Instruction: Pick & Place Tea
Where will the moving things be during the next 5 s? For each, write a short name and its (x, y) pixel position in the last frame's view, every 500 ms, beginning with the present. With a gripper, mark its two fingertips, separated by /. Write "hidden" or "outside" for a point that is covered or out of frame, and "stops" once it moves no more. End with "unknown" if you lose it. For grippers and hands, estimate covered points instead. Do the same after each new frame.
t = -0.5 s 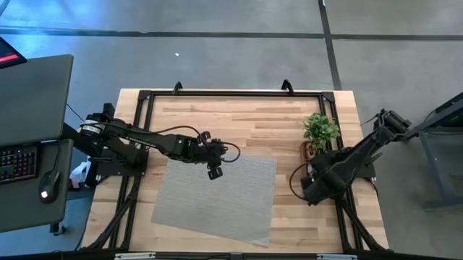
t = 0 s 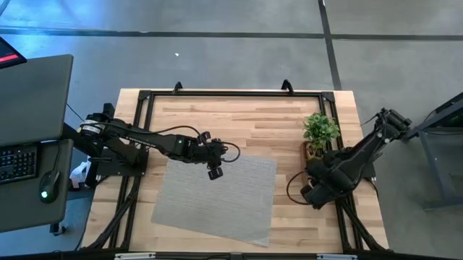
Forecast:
robot's left gripper: (222, 152)/(224, 158) (222, 152)/(225, 158) (223, 152)/(226, 158) (224, 152)/(227, 158) (199, 134)/(202, 141) (189, 140)/(189, 148) (189, 135)/(189, 141) (190, 139)/(189, 146) (185, 145)/(183, 152) stops
robot's right gripper: (316, 181)/(319, 179) (315, 187)/(315, 187) (313, 185)/(313, 185) (306, 181)/(306, 181) (291, 163)/(291, 163) (295, 157)/(295, 157) (298, 144)/(298, 144) (291, 148)/(291, 148) (291, 144)/(291, 144) stops

